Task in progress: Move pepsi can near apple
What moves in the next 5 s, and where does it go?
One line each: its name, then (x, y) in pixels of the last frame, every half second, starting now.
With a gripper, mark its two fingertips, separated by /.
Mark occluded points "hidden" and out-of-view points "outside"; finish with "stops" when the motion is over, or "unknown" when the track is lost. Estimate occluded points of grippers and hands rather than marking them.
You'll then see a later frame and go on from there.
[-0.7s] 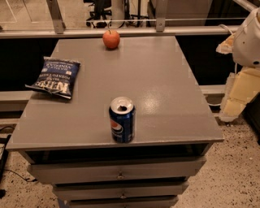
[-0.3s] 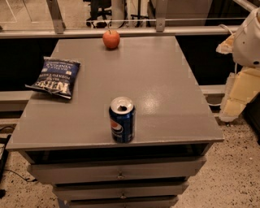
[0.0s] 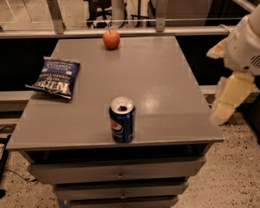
blue pepsi can: (122, 120) (122, 120) (122, 120) (122, 120) (122, 120) (121, 119) (119, 118) (127, 104) (135, 90) (144, 71) (152, 43)
robot gripper: (208, 54)/(215, 121) (171, 65)/(176, 128) (144, 75)/(148, 136) (129, 84)/(132, 142) (127, 87)/(129, 146) (124, 92)/(121, 135) (120, 98)/(113, 124) (129, 84)/(121, 110) (139, 70)/(129, 95) (147, 52)/(137, 76) (156, 25)/(144, 49)

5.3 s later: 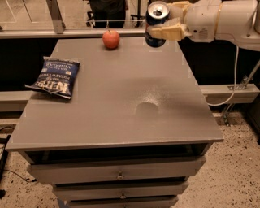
blue pepsi can: (157, 24) (150, 15) (143, 11) (141, 12) (137, 17) (131, 26) (124, 35) (123, 33) (122, 34) (122, 36) (123, 38)
robot gripper: (162, 7)/(149, 31) (154, 2)/(142, 19) (146, 0)/(135, 13) (144, 1)/(133, 15) (141, 4)/(130, 20) (134, 13)/(124, 29) (127, 23)/(118, 39) (125, 22)/(117, 37) (123, 22)/(115, 36) (124, 24)/(116, 38) (126, 23)/(115, 41)

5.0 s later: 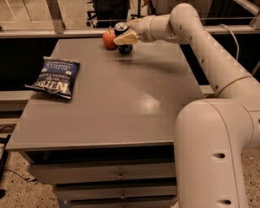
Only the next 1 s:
robot gripper: (126, 23)/(115, 41) (134, 18)/(115, 47) (141, 15)/(119, 45)

